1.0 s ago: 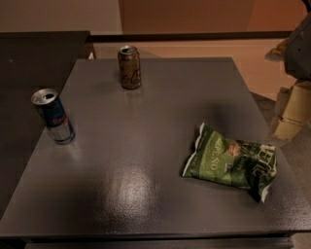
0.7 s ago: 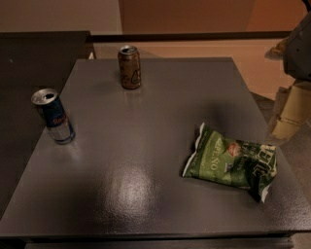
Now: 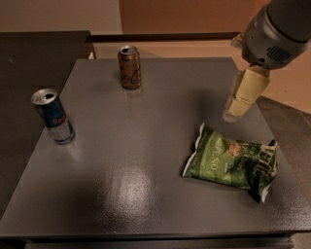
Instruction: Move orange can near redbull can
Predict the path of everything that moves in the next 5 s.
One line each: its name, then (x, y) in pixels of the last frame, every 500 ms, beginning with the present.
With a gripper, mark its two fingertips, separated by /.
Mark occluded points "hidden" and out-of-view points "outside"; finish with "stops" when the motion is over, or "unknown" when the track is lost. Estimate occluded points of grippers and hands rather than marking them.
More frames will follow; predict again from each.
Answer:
orange can: (130, 67) (130, 67) (130, 67) (130, 67) (130, 67) (130, 67) (130, 67) (129, 67) (128, 68) (120, 76) (109, 94)
robot gripper: (229, 118)/(233, 43) (199, 104)/(209, 40) (171, 97)/(188, 44) (148, 88)/(170, 46) (131, 77)/(156, 46) (120, 72)/(142, 48) (116, 68)/(130, 50) (116, 63)/(122, 52) (116, 62)/(122, 51) (107, 72)/(113, 57) (97, 92)/(103, 72)

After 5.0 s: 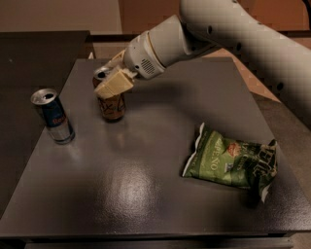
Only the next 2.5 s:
orange can: (109, 94) (101, 101) (93, 109) (87, 114) stops
robot gripper: (97, 92)/(103, 72) (88, 101)/(93, 79) (79, 109)/(84, 85) (73, 115)/(78, 90) (73, 117)/(77, 92) (72, 119)/(77, 93)

